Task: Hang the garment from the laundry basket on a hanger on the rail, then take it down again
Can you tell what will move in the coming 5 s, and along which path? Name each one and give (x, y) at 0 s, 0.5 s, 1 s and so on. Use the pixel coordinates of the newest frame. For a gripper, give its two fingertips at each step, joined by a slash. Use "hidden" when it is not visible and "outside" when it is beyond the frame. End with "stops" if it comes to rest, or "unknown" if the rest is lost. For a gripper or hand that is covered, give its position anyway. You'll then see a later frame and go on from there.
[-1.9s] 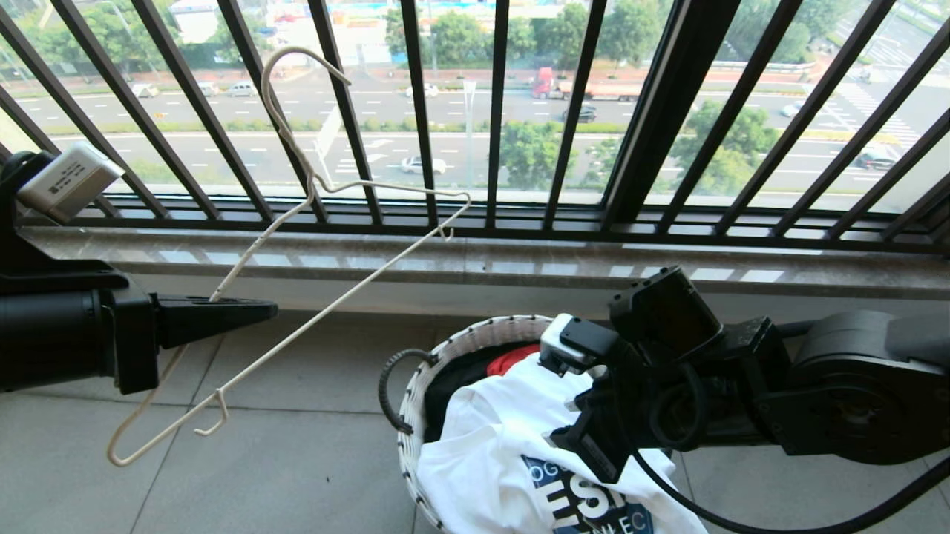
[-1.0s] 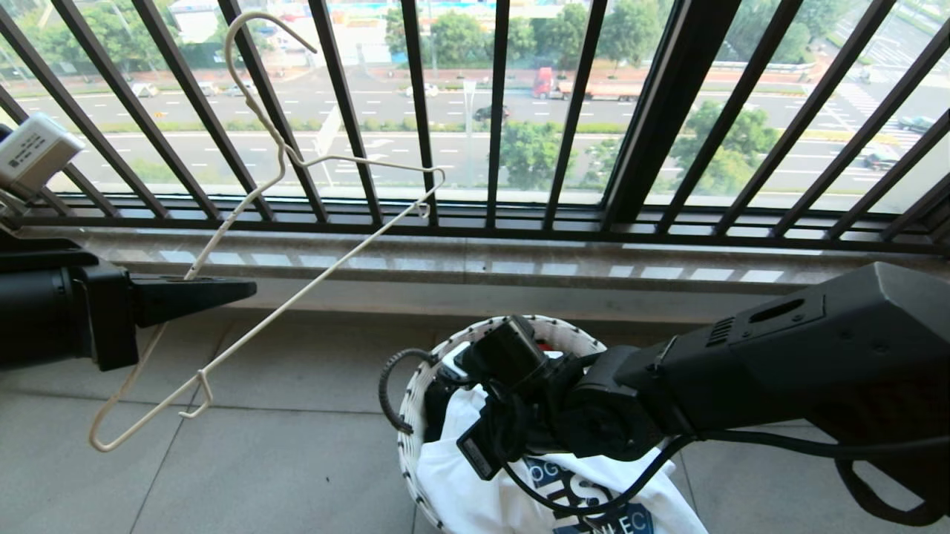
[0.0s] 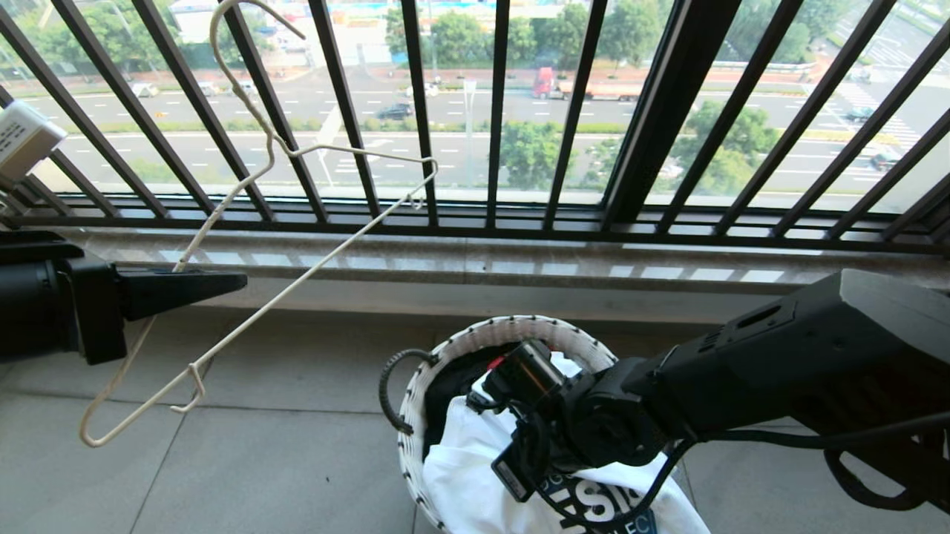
beige wire hanger: (249, 228) (242, 224) (235, 218) (228, 213) (224, 210) (222, 208) (219, 205) (218, 204) (218, 203) stops
robot's left gripper: (238, 275)/(241, 276) (231, 271)/(234, 272) (220, 262)/(223, 263) (215, 259)/(218, 260) (212, 257)/(216, 257) (212, 256)/(215, 257) (210, 255)/(213, 255) (207, 254)/(211, 254) (207, 253)/(211, 254) (205, 252)/(209, 253) (201, 250)/(204, 250)
robot's right gripper: (515, 463)/(516, 462) (527, 495)/(528, 493) (497, 432)/(498, 431) (480, 412)/(501, 386) (476, 422)/(510, 377) (486, 411)/(523, 360) (495, 384)/(534, 334) (497, 373)/(539, 323) (492, 398)/(532, 347) (499, 403)/(539, 353) (513, 396)/(557, 347)

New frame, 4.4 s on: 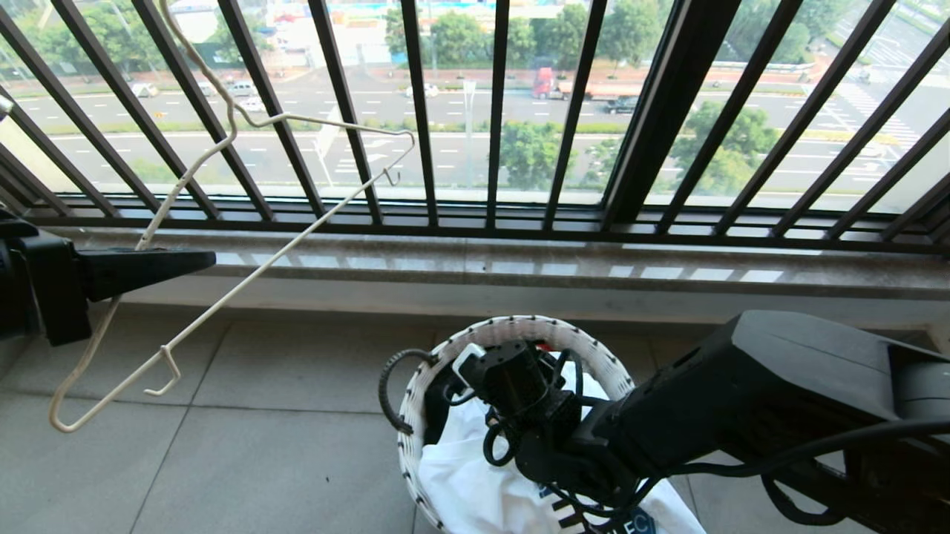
beige wire hanger: (217, 203) (213, 200) (209, 197) (209, 197) (209, 197) (209, 197) (208, 196) (206, 194) (201, 192) stops
robot's left gripper: (206, 253)/(210, 253) (202, 250)/(205, 251) (199, 248)/(202, 249) (198, 249)/(202, 249) (198, 249)/(201, 249) (198, 249)/(201, 249) (197, 248)/(200, 248) (195, 247)/(198, 247) (189, 244)/(192, 244) stops
robot's right gripper: (496, 405)/(536, 354) (511, 399)/(554, 350) (513, 392)/(561, 341) (499, 402)/(547, 349) (491, 408)/(537, 357) (491, 401)/(537, 353) (504, 397)/(550, 352) (507, 406)/(551, 361) (513, 409)/(556, 363) (515, 387)/(562, 342) (524, 374)/(572, 330)

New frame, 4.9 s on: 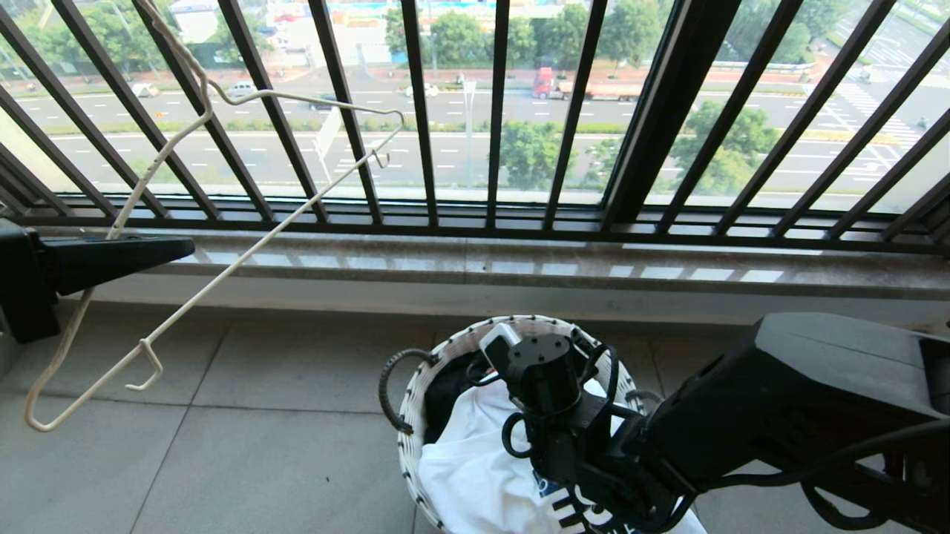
beige wire hanger: (196, 190) (197, 190) (191, 187) (200, 195) (229, 217) (239, 224) (236, 223) (236, 220) (239, 216) stops
white printed T-shirt: (546, 457) (546, 457) (547, 456) (548, 449) (548, 438) (546, 428) (546, 423) (545, 424) (540, 426) (534, 430) (527, 432)
robot's left gripper: (185, 241)/(188, 242) (185, 242)/(188, 242) (178, 239)/(182, 240) (186, 243)/(189, 244) (217, 263)/(220, 264) (227, 270)/(230, 271) (222, 270)/(225, 271) (223, 266)/(226, 267) (223, 265)/(226, 266) (228, 269)/(231, 270) (228, 272)/(231, 273)
robot's right gripper: (523, 374)/(571, 331) (531, 370)/(565, 337) (547, 354)/(548, 352) (543, 320)/(545, 318) (536, 282)/(539, 281) (513, 266)/(516, 265) (506, 284)/(509, 283) (507, 284)/(510, 283) (503, 293)/(507, 292) (503, 298)/(506, 297) (501, 302)/(504, 301)

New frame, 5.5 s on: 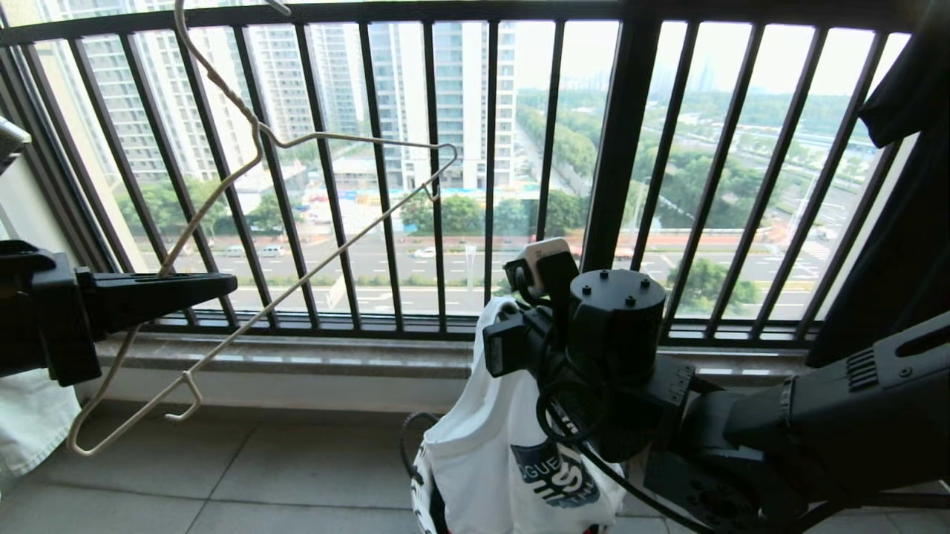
beige wire hanger: (245, 223) (250, 235) (261, 291) (277, 379) (296, 396) (312, 406) (319, 395) (322, 369) (321, 352) (329, 342) (341, 336)
white printed T-shirt: (520, 435) (522, 430) (538, 416) (546, 424) (545, 422) (545, 422) (543, 424) (539, 425) (537, 417) (536, 413) (537, 409)
robot's left gripper: (229, 276)/(232, 277) (235, 286)/(237, 287) (233, 339)/(236, 341) (221, 408)/(223, 412) (232, 423)/(234, 428) (245, 436)/(247, 442) (261, 424)/(262, 429) (275, 405)/(277, 409) (278, 378)/(281, 381) (270, 367)/(274, 369) (302, 339)/(305, 340)
robot's right gripper: (500, 305)/(503, 304) (506, 297)/(508, 296) (536, 266)/(539, 266) (540, 293)/(543, 292) (539, 293)/(542, 292) (534, 295)/(537, 295) (530, 297)/(532, 297) (516, 301)/(519, 301) (518, 286)/(521, 286) (532, 271)/(535, 271) (522, 275)/(525, 276)

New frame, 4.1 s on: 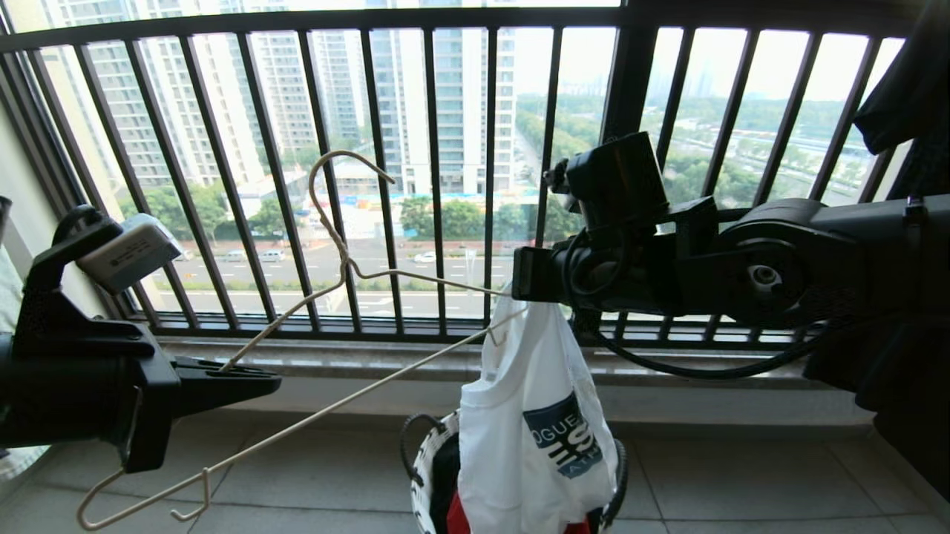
beige wire hanger: (321, 347) (332, 341) (344, 334) (357, 331) (377, 340) (389, 336) (384, 323) (396, 312) (417, 295) (435, 279) (445, 271)
white printed T-shirt: (536, 415) (536, 412) (537, 408) (538, 405) (539, 407) (538, 402) (535, 383) (535, 363) (530, 344) (524, 330) (516, 326)
robot's left gripper: (275, 373)/(278, 376) (269, 362)/(273, 364) (313, 347)/(317, 349) (321, 358)/(325, 360) (351, 380)/(355, 382) (370, 357)/(374, 359) (364, 357)/(368, 359) (386, 337)/(390, 338) (413, 325)/(416, 325) (429, 307)/(432, 307) (446, 319)/(450, 319)
robot's right gripper: (522, 281)/(525, 281) (532, 271)/(535, 271) (520, 276)/(522, 276) (530, 265)/(533, 266) (529, 269)/(532, 269) (511, 267)/(514, 267) (506, 238)/(510, 237) (505, 204)/(509, 202) (471, 218)/(475, 216) (467, 207)/(471, 204) (460, 209)/(463, 206)

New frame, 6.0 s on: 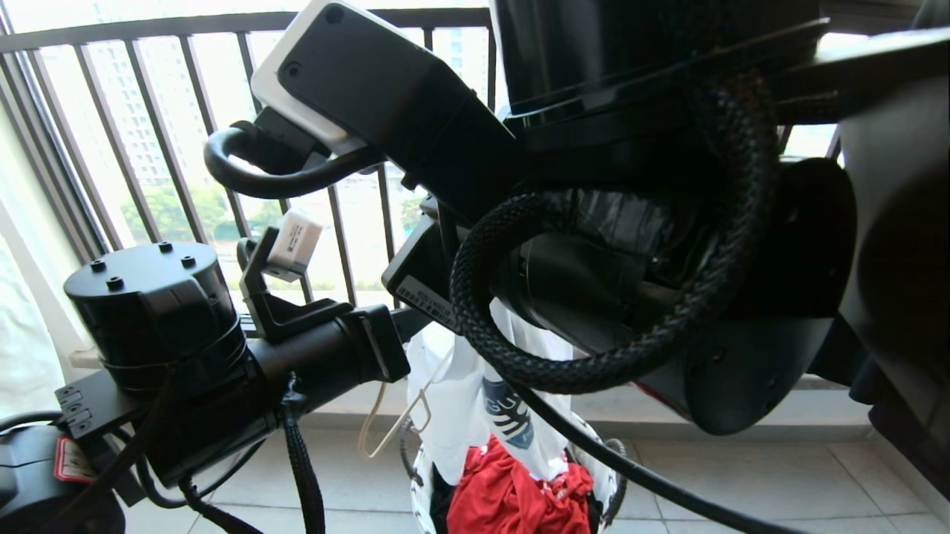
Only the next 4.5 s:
beige wire hanger: (450, 264) (442, 258) (435, 252) (431, 248) (409, 228) (382, 209) (371, 216) (360, 223) (353, 218) (346, 213)
white printed T-shirt: (493, 326) (487, 332) (488, 335) (488, 332) (482, 321) (465, 312) (476, 312) (488, 313) stops
robot's left gripper: (439, 299)/(443, 299) (433, 277)/(437, 276) (431, 272)/(435, 270) (429, 270)/(433, 268) (402, 244)/(405, 243) (379, 220)/(382, 218) (387, 247)/(389, 245) (359, 247)/(360, 245) (352, 241)/(353, 239) (347, 236)/(347, 234)
robot's right gripper: (428, 216)/(431, 211) (458, 209)/(461, 205) (464, 208)/(466, 205) (458, 217)/(470, 203) (465, 241)/(510, 181) (530, 225)/(568, 186) (581, 212)/(582, 211) (594, 249)/(595, 248) (523, 281)/(559, 262) (500, 270)/(557, 246)

